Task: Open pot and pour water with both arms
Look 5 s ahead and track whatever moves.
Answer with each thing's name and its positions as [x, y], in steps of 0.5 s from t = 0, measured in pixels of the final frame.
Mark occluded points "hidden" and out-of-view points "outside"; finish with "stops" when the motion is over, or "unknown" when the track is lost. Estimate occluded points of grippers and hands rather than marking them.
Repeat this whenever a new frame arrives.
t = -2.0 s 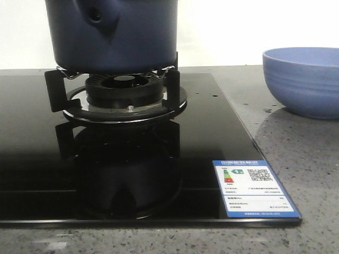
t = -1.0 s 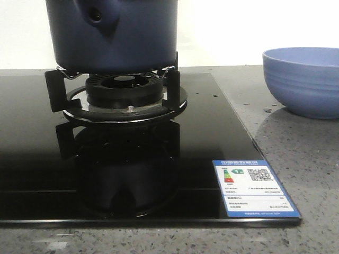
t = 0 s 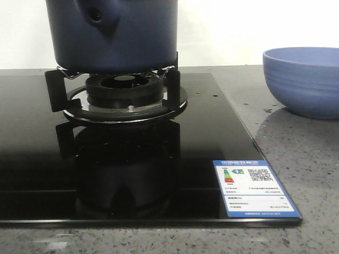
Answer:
light blue bowl: [315, 83] [315, 83] [315, 83] [318, 82] [314, 67] [303, 46] hidden hidden hidden hidden hidden

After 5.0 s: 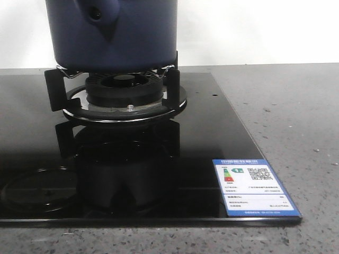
light blue bowl: hidden hidden hidden hidden hidden hidden hidden hidden [320, 46] [323, 68] [327, 76]

